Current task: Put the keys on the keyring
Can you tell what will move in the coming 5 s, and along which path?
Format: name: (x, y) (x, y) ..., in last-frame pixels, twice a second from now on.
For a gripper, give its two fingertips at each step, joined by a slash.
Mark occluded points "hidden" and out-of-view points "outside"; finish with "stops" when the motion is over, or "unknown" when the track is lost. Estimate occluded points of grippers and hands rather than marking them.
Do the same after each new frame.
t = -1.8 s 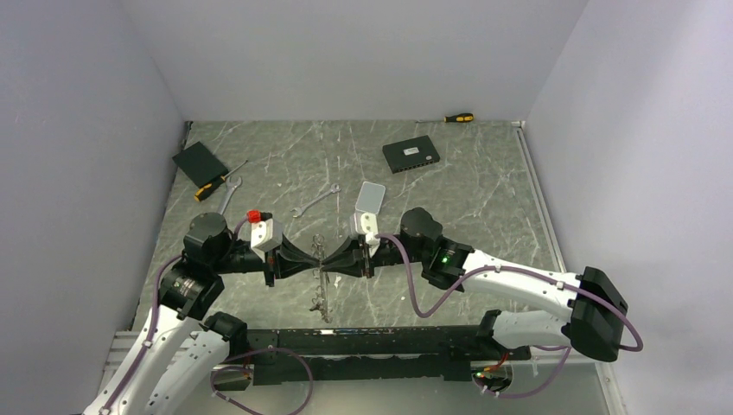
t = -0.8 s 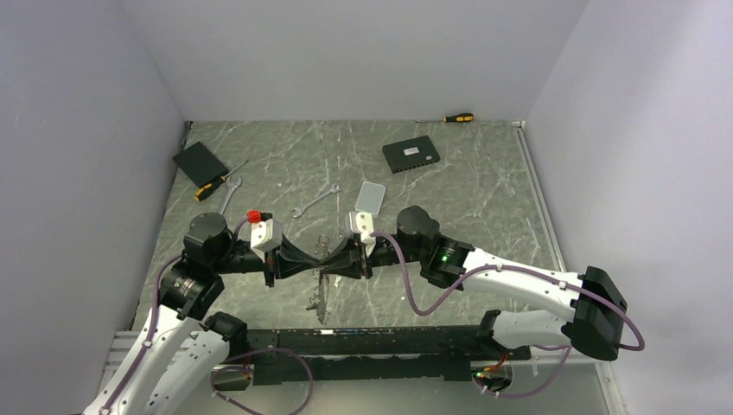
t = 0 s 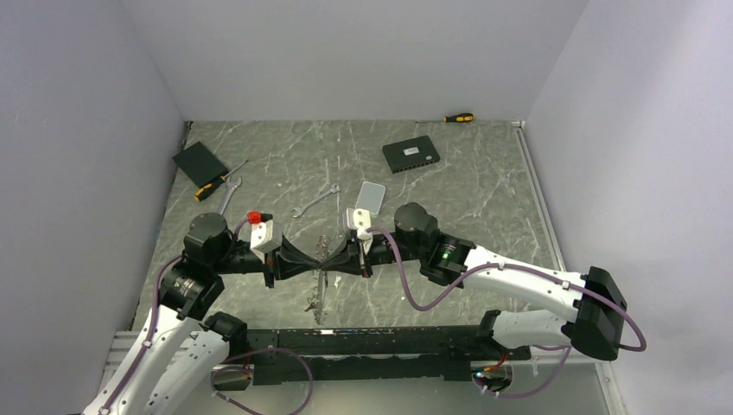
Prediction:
large metal keyring: (321, 279) (325, 284) (330, 267) (349, 263) (355, 256) (360, 251) (360, 249) (359, 250) (356, 251) stops
key with black tag: (310, 306) (316, 311) (337, 262) (353, 251) (355, 249) (355, 247) (352, 248) (350, 250) hidden hidden hidden
robot's left gripper: (319, 263)/(319, 263) (319, 245)/(322, 271) (317, 236)/(323, 253) (323, 248)/(328, 258) (341, 256)/(348, 268) (348, 258)/(360, 273) (348, 249)/(360, 267) (350, 248)/(358, 259) (354, 251)/(354, 251) stops
robot's right gripper: (321, 268)/(321, 267) (326, 272)/(326, 272) (338, 249)/(338, 249) (356, 242)/(357, 241) stops

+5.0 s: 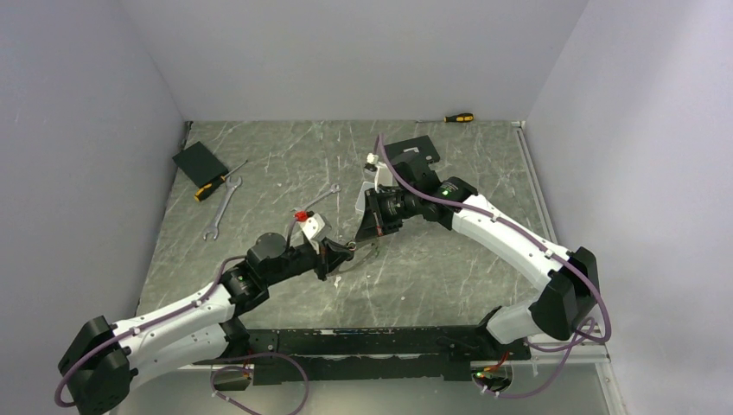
large metal keyring: (355, 256) (359, 248) (353, 258) (346, 281) (341, 282) (340, 283) (340, 283) (341, 283) (351, 291) (364, 298) (381, 297)
key with green tag: hidden hidden hidden hidden hidden hidden hidden (344, 256) (342, 265) (346, 269) (359, 263)
key with black tag: hidden (355, 241) (362, 253) (354, 275) (349, 278) (350, 280) hidden hidden hidden (381, 284) (377, 268)
robot's left gripper: (352, 252)/(352, 252) (348, 256)/(352, 262) (347, 253)/(352, 263) (344, 267)/(345, 271) (342, 269)/(343, 282) (343, 269)/(344, 280) (333, 264)/(335, 281) (340, 269)/(341, 279) (341, 275)/(341, 275) (338, 275)/(338, 275) (337, 258)/(343, 277)
robot's right gripper: (358, 237)/(358, 237) (357, 233)/(357, 233) (362, 240)/(363, 240) (349, 265)/(349, 265) (346, 266)/(346, 266) (345, 267)/(345, 267) (345, 265)/(345, 264) (343, 268)/(343, 267) (344, 273)/(344, 273) (341, 271)/(340, 265) (368, 245)/(378, 237)

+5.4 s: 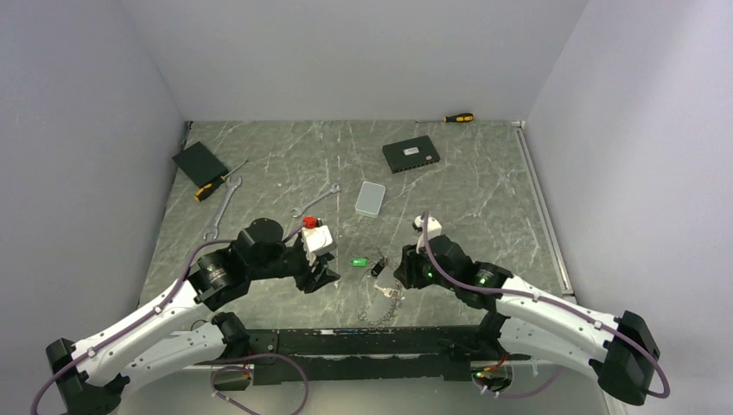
large metal keyring: (381, 297) (381, 297) (381, 297) (372, 295) (372, 273) (367, 279) (364, 281) (373, 269) (373, 275) (372, 279) (371, 285)
key with green tag: (359, 263) (359, 263) (359, 263) (356, 261) (380, 262) (395, 271) hidden hidden hidden hidden (376, 275)
robot's left gripper: (333, 258)/(339, 276) (333, 259)/(339, 275) (333, 259)/(339, 275) (334, 260)/(339, 275) (347, 258)/(352, 272) (353, 251)/(359, 265) (365, 253)/(368, 266) (373, 255)/(376, 266) (376, 258)/(377, 260) (377, 260)/(377, 260) (365, 245)/(371, 269)
robot's right gripper: (395, 273)/(406, 269) (399, 291)/(409, 289) (394, 294)/(403, 293) (396, 291)/(396, 291) (376, 252)/(377, 252) (377, 256)/(377, 256) (378, 257)/(378, 257) (377, 257)/(378, 257) (377, 257)/(377, 257) (378, 257)/(378, 257) (375, 264)/(375, 264)

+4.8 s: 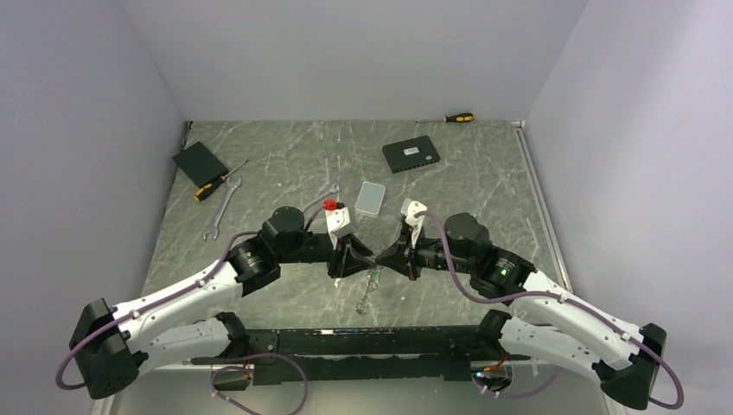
large metal keyring: (371, 281) (370, 289) (365, 285) (364, 282) (363, 283) (367, 279) (369, 280) (357, 283) (339, 294) (334, 301) (340, 300)
key with green tag: (378, 274) hidden (370, 272) (368, 270) (385, 273) (379, 270) (364, 275) hidden (332, 334) (327, 327) (319, 316)
robot's left gripper: (372, 253)/(374, 264) (356, 247)/(362, 271) (357, 252)/(362, 276) (359, 253)/(364, 274) (363, 265)/(363, 265) (356, 266)/(356, 266) (352, 266)/(352, 266) (348, 267)/(348, 267) (336, 282)/(336, 282) stops
robot's right gripper: (376, 259)/(376, 259) (371, 268)/(372, 268) (368, 262)/(368, 261) (367, 261)/(367, 261) (368, 258)/(368, 258) (368, 256)/(368, 256) (366, 257)/(366, 256) (363, 260)/(366, 249) (356, 271)/(357, 251) (348, 285)/(346, 270) (343, 294)/(341, 281)

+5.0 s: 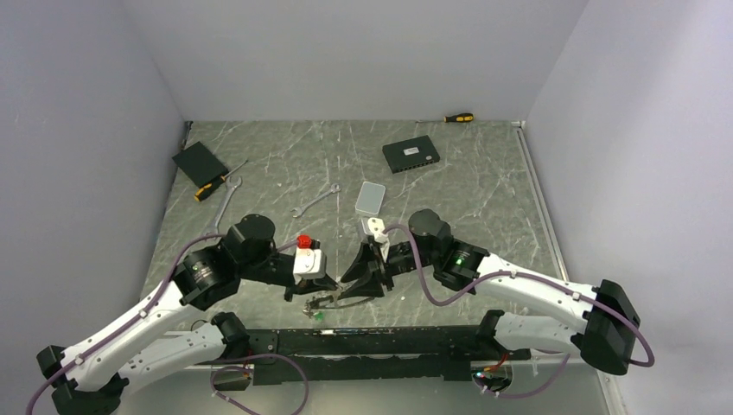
key with green tag: (318, 315) hidden hidden (337, 334) (329, 333) (324, 331) (325, 326) (324, 313) (322, 317) (319, 321) hidden
robot's right gripper: (343, 294)/(341, 281) (342, 297)/(339, 283) (342, 275)/(340, 260) (336, 280)/(334, 269) (339, 278)/(338, 265) (324, 275)/(322, 266) (336, 293)/(333, 284) (339, 299)/(335, 289) (336, 298)/(331, 287) (332, 298)/(327, 287) (337, 305)/(332, 297)

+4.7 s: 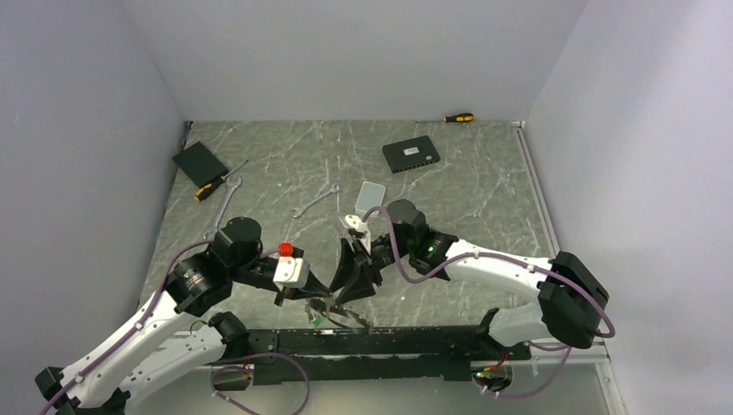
large metal keyring: (339, 314) (342, 314) (339, 316) (343, 311) (346, 301) (343, 296) (341, 297) (338, 285) stops
key with green tag: (318, 321) hidden (342, 323) (345, 312) hidden (353, 291) (350, 290) (356, 283) (360, 277) hidden (366, 282)
key with black tag: hidden hidden (339, 311) hidden hidden (355, 280) (352, 282) (357, 273) (362, 269) stops
robot's left gripper: (331, 294)/(331, 294) (330, 293)/(330, 293) (330, 292)/(330, 292) (332, 288)/(332, 288) (336, 281)/(336, 284) (337, 273)/(333, 300) (335, 269)/(334, 291) (332, 259)/(333, 283) (336, 259)/(338, 280) (332, 258)/(334, 273) (338, 256)/(340, 282)
robot's right gripper: (336, 303)/(329, 292) (336, 304)/(333, 299) (334, 300)/(334, 300) (340, 289)/(340, 289) (347, 278)/(347, 277) (350, 270)/(350, 270) (347, 274)/(347, 273) (346, 264)/(346, 264) (348, 256)/(348, 255) (347, 267)/(347, 266) (349, 262)/(349, 261)

